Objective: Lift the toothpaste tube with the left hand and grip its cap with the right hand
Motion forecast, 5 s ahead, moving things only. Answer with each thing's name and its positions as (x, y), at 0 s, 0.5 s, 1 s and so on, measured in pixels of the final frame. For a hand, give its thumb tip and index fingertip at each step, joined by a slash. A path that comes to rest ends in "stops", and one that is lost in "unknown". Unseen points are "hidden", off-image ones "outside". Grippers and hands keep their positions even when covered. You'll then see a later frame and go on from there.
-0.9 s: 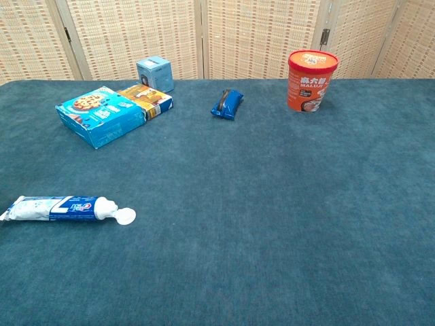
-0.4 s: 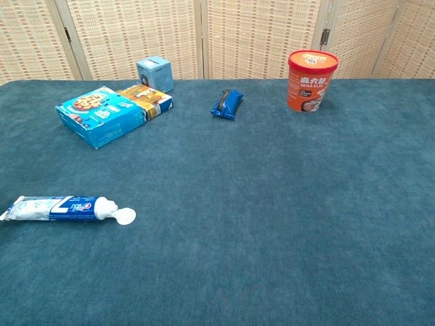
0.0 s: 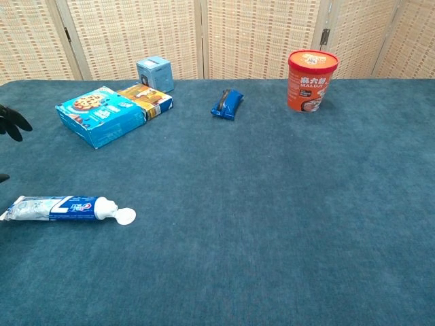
blue and white toothpaste tube: (65, 209) (65, 209) (65, 209) (65, 209) (69, 204) (107, 162) (186, 97) (196, 87) (201, 86) (198, 105) (192, 106)
left robot hand: (9, 177)/(31, 129) (42, 219)/(66, 177) (43, 227)/(61, 193) (50, 219)/(63, 197) (55, 213)/(60, 195) (90, 170)/(94, 154) (161, 113)/(166, 91) (170, 105)/(176, 82) (177, 105)/(183, 81) (176, 123)/(183, 99) (172, 121)/(178, 99)
right robot hand: outside outside outside outside outside outside (360, 98)/(350, 5) (311, 90)/(314, 2) (275, 83)/(288, 0) (265, 81)/(280, 0) (257, 68)/(271, 0)

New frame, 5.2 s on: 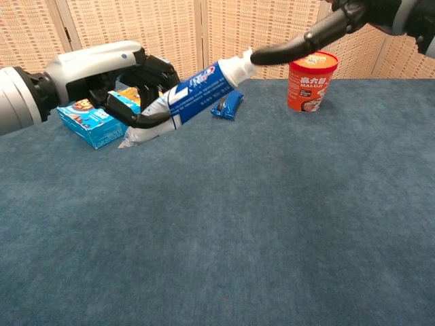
blue and white toothpaste tube: (188, 100) (176, 91) (177, 86) (177, 81) (178, 74) (175, 70) (174, 72) (174, 75) (164, 115) (166, 167) (167, 178)
left robot hand: (171, 115)/(175, 93) (159, 107)/(162, 84) (160, 103)/(164, 79) (160, 99)/(164, 75) (161, 92)/(165, 68) (161, 87)/(164, 61) (161, 89)/(165, 61) (160, 90)/(164, 61) (150, 125)/(156, 103) (151, 168)/(163, 145) (114, 149)/(138, 104)
right robot hand: (251, 58)/(266, 0) (254, 16)/(241, 5) (239, 0)/(213, 8) (209, 0)/(194, 5) (192, 0)/(192, 11) (176, 0)/(189, 12) (164, 1)/(187, 17) (162, 4)/(188, 21) (279, 0)/(263, 1) (330, 0)/(307, 2) (360, 21)/(328, 3)

